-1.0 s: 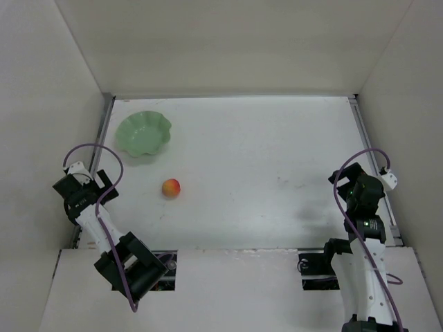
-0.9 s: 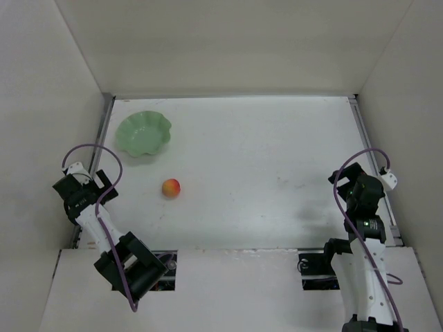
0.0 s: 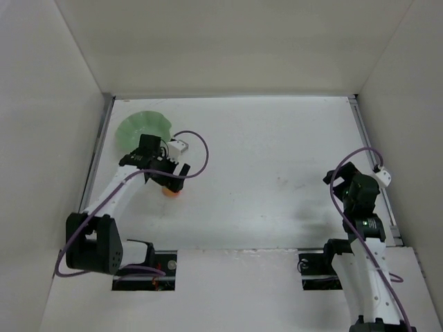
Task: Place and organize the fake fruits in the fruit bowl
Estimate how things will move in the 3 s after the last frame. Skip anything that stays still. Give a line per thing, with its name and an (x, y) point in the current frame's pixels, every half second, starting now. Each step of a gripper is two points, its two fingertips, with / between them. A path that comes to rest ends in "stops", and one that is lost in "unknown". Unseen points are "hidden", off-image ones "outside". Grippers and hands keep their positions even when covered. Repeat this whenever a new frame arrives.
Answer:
orange-red fake peach: (171, 188) (170, 188) hidden hidden (155, 133) stops
left gripper: (187, 165)/(167, 158) (188, 171)/(169, 164) (165, 133)/(146, 130) (143, 121)/(124, 122) (122, 135)/(102, 139) (110, 152)/(92, 161) (107, 159)/(90, 170)

